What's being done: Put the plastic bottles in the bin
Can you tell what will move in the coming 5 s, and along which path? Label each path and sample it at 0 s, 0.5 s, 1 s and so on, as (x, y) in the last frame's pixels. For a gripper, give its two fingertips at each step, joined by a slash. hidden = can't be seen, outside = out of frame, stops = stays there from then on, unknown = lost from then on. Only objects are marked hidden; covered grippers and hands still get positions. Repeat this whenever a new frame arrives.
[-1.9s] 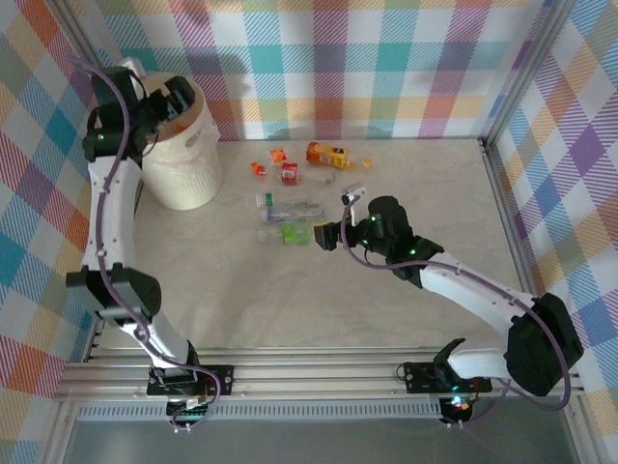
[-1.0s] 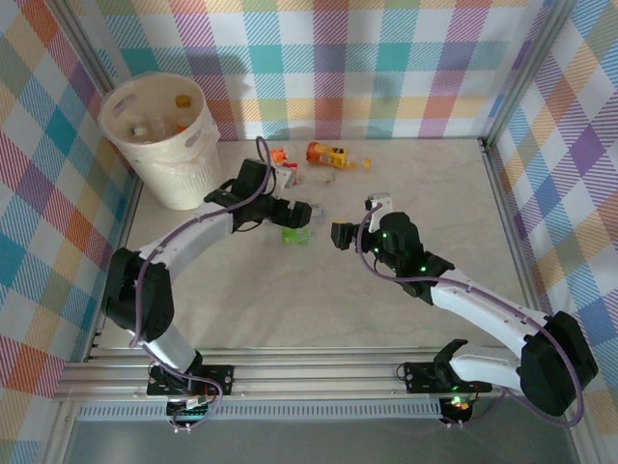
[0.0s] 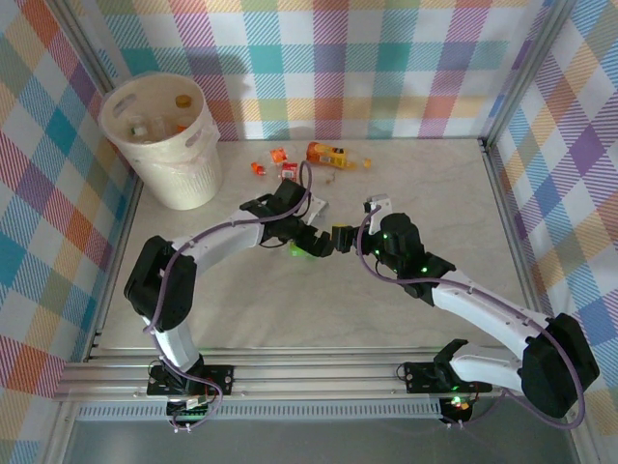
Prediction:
clear bottle with lime green label: (297, 244) (301, 248) (304, 251) (302, 248) (289, 230) (255, 185) (208, 131) (175, 100) (154, 96) hidden hidden
robot's left gripper: (303, 231)/(329, 245) (294, 231)/(316, 254) (298, 245)/(312, 264) (299, 248)/(310, 260) (287, 227)/(301, 234) (246, 189)/(264, 190) (192, 122)/(210, 115) (154, 96)/(170, 83) (131, 94)/(143, 77) (124, 107)/(133, 90) (119, 134)/(125, 108)
robot's right gripper: (336, 226)/(368, 219) (337, 225)/(368, 218) (337, 225)/(370, 218) (335, 228)/(366, 218) (331, 230)/(361, 217) (327, 234)/(356, 219) (324, 233)/(352, 218) (326, 230)/(354, 215) (326, 231)/(355, 216) stops

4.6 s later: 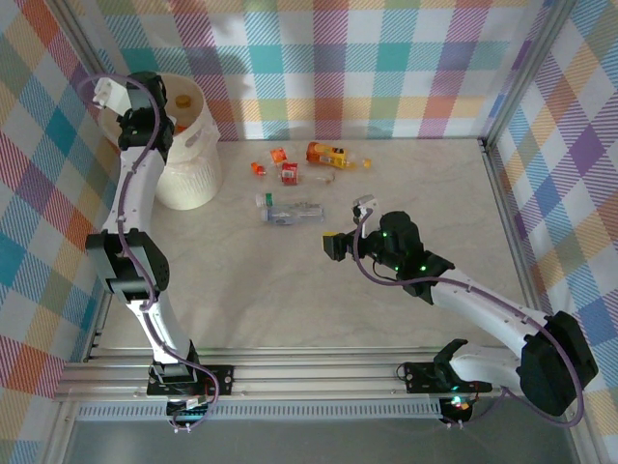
clear bluish bottle: (294, 214) (294, 214) (294, 214) (294, 214) (294, 214) (294, 214) (294, 215) (295, 223) (297, 243) (295, 251) (289, 250)
robot's left gripper: (125, 110)/(134, 93) (118, 137)/(125, 108) (122, 137)/(131, 99) (154, 132)/(170, 97) (220, 142)/(245, 122) (282, 188)/(311, 187) (287, 204)/(315, 207) (291, 211)/(319, 217) (297, 219)/(318, 241) (296, 235)/(311, 258) (295, 244)/(304, 255)
robot's right gripper: (324, 235)/(353, 220) (323, 234)/(351, 219) (322, 235)/(350, 221) (326, 231)/(355, 220) (332, 228)/(364, 224) (333, 229)/(365, 226) (336, 227)/(368, 224) (336, 227)/(368, 224) (338, 226)/(370, 223) (341, 225)/(374, 222) (339, 231)/(371, 223)

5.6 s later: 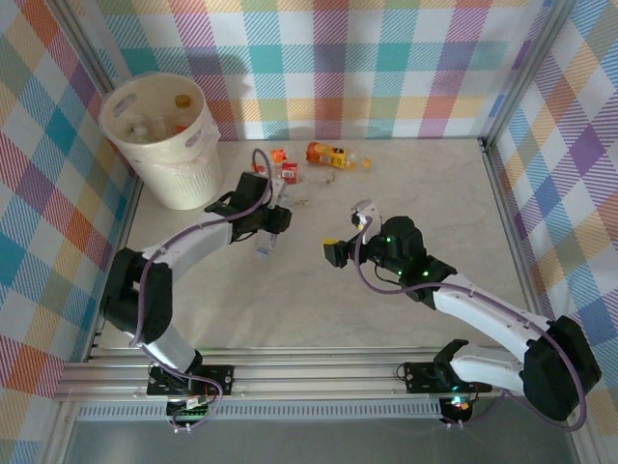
clear bluish bottle: (272, 219) (239, 189) (191, 133) (150, 89) (138, 95) hidden hidden hidden hidden (145, 130) (145, 130)
robot's left gripper: (273, 213)/(285, 217) (234, 176)/(248, 175) (172, 108)/(187, 103) (122, 72)/(137, 65) (114, 101)/(129, 94) (106, 119)/(130, 104) (114, 115)/(145, 94) (145, 96)/(174, 74) (187, 130)/(208, 113) (202, 180)/(225, 164) (201, 194)/(225, 178)
robot's right gripper: (324, 241)/(351, 222) (312, 239)/(336, 219) (307, 230)/(332, 212) (308, 231)/(333, 214) (309, 233)/(335, 216) (312, 232)/(338, 216) (315, 227)/(344, 212) (327, 220)/(359, 211) (338, 206)/(370, 199) (346, 181)/(374, 168) (348, 167)/(367, 147)

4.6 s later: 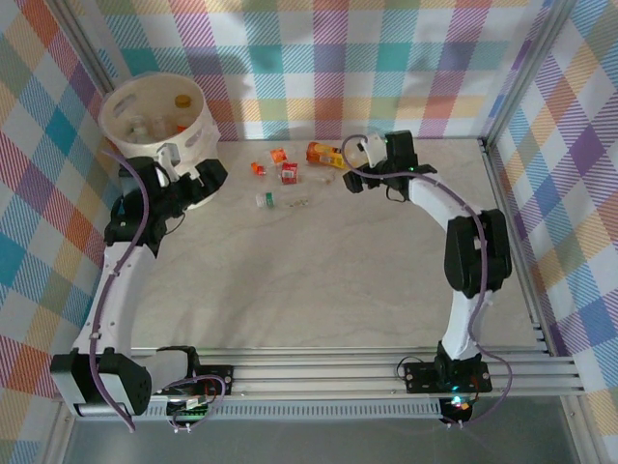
orange bottle with yellow cap: (335, 157) (334, 157) (333, 157) (336, 164) (345, 157) (319, 186) (302, 203) (290, 209) (279, 210) (206, 136) (168, 97)
robot's left gripper: (200, 184)/(224, 168) (201, 194)/(225, 179) (199, 198)/(224, 182) (199, 198)/(224, 182) (222, 201)/(243, 186) (255, 202)/(273, 188) (273, 208)/(291, 194) (283, 203)/(297, 191) (280, 198)/(290, 190) (200, 122)/(223, 116) (131, 59)/(157, 53)
robot's right gripper: (347, 177)/(373, 163) (348, 166)/(365, 146) (346, 170)/(356, 153) (349, 174)/(356, 163) (359, 173)/(370, 165) (336, 208)/(347, 204) (314, 227)/(324, 226) (301, 231)/(308, 230) (298, 234)/(315, 228) (321, 204)/(349, 190) (331, 207)/(363, 199)

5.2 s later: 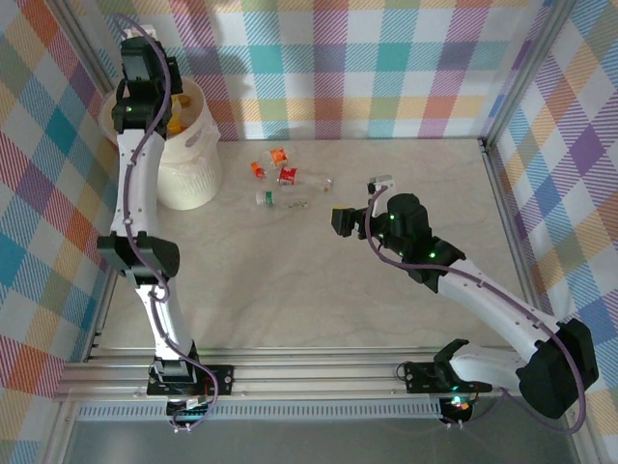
orange bottle with yellow cap: (166, 97) (168, 101) (182, 110) (187, 110) hidden (187, 109) stops
clear bottle with green neck band: (284, 200) (284, 200) (284, 200) (284, 200) (284, 200) (284, 200) (283, 201) (280, 210) (279, 216) (277, 218) (273, 220)
robot's left gripper: (137, 67)/(161, 64) (160, 89)/(182, 87) (175, 97)/(204, 94) (174, 86)/(207, 78) (244, 114)/(277, 116) (282, 172)/(309, 181) (287, 179)/(311, 189) (285, 196)/(309, 210) (269, 194)/(300, 198) (272, 218)/(294, 194) (280, 229)/(290, 212)
robot's right gripper: (336, 209)/(368, 202) (341, 213)/(374, 208) (343, 214)/(377, 209) (347, 214)/(381, 214) (352, 217)/(386, 218) (355, 218)/(388, 218) (357, 219)/(390, 219) (356, 219)/(390, 220) (357, 222)/(390, 223) (353, 225)/(387, 225) (357, 224)/(392, 221)

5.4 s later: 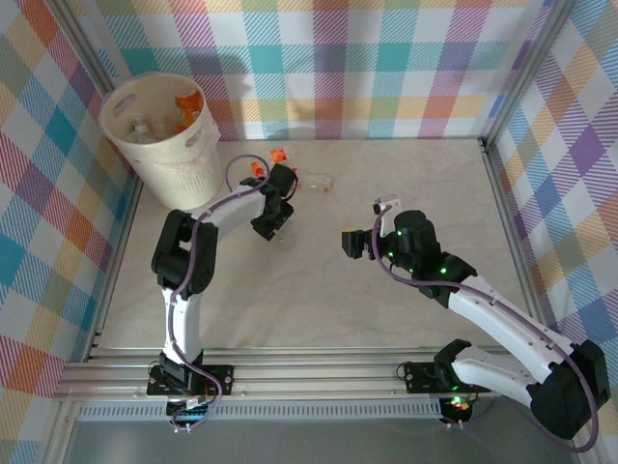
clear bottle with green neck band: (269, 222) (248, 187) (165, 112) (145, 112) (167, 121) stops
clear bottle with red label: (298, 179) (298, 179) (298, 179) (298, 179) (298, 179) (298, 179) (298, 179) (299, 180) (300, 185) (300, 190) (300, 196)
robot's left gripper: (270, 232)/(282, 218) (250, 193)/(268, 183) (145, 101)/(169, 90) (111, 109)/(136, 95) (119, 121)/(151, 98) (191, 176)/(214, 158) (222, 214)/(243, 195) (227, 213)/(246, 192) (230, 212)/(249, 192) (262, 210)/(279, 192) (279, 205)/(298, 188)
robot's right gripper: (345, 232)/(377, 222) (335, 223)/(366, 212) (333, 221)/(363, 210) (336, 221)/(366, 211) (330, 221)/(361, 211) (311, 205)/(335, 185) (323, 189)/(337, 165) (317, 197)/(325, 178) (321, 203)/(329, 188) (325, 215)/(337, 201) (310, 229)/(323, 223)

